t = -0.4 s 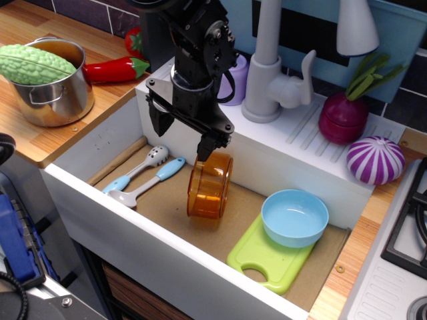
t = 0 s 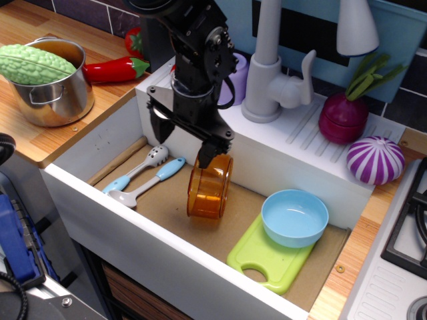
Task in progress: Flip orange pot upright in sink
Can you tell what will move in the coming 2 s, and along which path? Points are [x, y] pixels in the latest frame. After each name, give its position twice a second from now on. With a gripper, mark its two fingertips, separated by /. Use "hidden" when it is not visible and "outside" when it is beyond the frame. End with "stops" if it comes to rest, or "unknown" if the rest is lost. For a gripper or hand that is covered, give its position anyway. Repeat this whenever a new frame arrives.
black robot gripper: [161, 143]/[202, 168] [166, 152]/[207, 174] [169, 161]/[209, 175] [189, 168]/[215, 177] [202, 172]/[218, 177]

